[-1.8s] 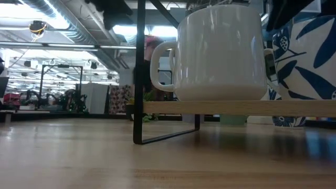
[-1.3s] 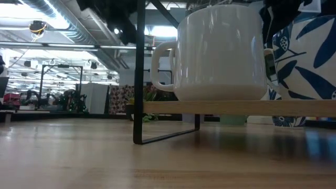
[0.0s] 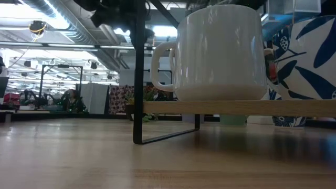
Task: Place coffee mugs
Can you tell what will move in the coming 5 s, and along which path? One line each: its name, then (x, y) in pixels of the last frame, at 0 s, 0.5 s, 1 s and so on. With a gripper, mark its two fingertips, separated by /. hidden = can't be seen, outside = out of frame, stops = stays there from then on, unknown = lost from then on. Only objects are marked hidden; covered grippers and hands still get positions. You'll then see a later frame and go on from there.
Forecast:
green mug: (233, 109) (232, 109) hidden hidden (318, 3) hidden hidden hidden hidden hidden hidden
robot's left gripper: (154, 33)/(149, 19) (157, 27)/(153, 13) (154, 18)/(150, 2) outside outside outside outside outside outside outside (133, 2)/outside
robot's right gripper: (227, 85)/(222, 83) (234, 97)/(231, 95) (218, 73)/(218, 73) (232, 21)/(232, 21) outside outside outside outside outside outside outside

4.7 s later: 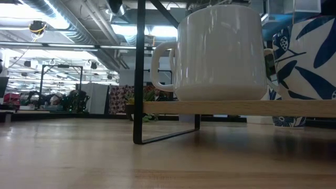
blue and white floral mug: (288, 105) (288, 105) (288, 105) (288, 105) (288, 105) (287, 105) (287, 105) (271, 91) hidden hidden hidden
robot's left gripper: outside (131, 8)/outside outside outside outside outside (138, 7)/outside (138, 10)/outside outside outside outside
robot's right gripper: outside outside outside (269, 54)/(267, 52) (277, 71)/(276, 66) (276, 85)/(275, 80) (281, 93)/(280, 91) (279, 93)/(279, 93) (238, 41)/(238, 41) outside outside

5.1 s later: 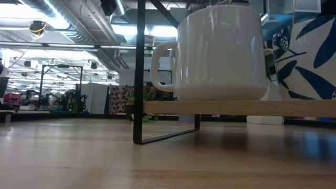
robot's right gripper: outside outside outside outside outside outside outside outside outside outside (177, 35)/(179, 35)

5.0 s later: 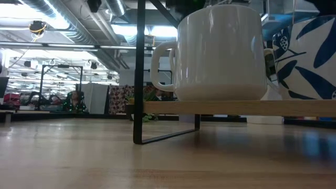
lavender mug: (190, 108) (190, 108) (187, 107) (184, 107) (186, 56) (187, 6) hidden hidden hidden (331, 34) (331, 40)
robot's left gripper: outside outside (116, 4)/outside (116, 5)/outside (116, 6)/outside (116, 6)/outside (115, 9)/outside stops
robot's right gripper: (177, 35)/(179, 35) (177, 78)/(178, 76) (183, 96)/(184, 95) (183, 97)/(183, 97) (180, 67)/(180, 67) outside outside outside outside outside outside

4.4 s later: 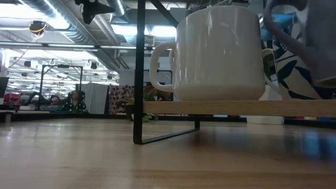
lavender mug: (331, 33) (331, 39) (331, 46) stops
robot's left gripper: (114, 10)/outside (115, 10)/outside (115, 10)/outside (114, 5)/outside outside outside outside outside (89, 38)/(81, 24) (93, 45)/(86, 32) (83, 35)/(70, 19)
robot's right gripper: outside outside outside outside outside outside outside outside (263, 6)/(259, 10) (264, 17)/(259, 21) (270, 27)/(262, 30)

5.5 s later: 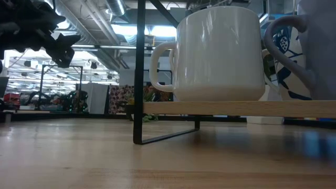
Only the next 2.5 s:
robot's right gripper: (274, 38)/(265, 41) (270, 43)/(262, 45) stops

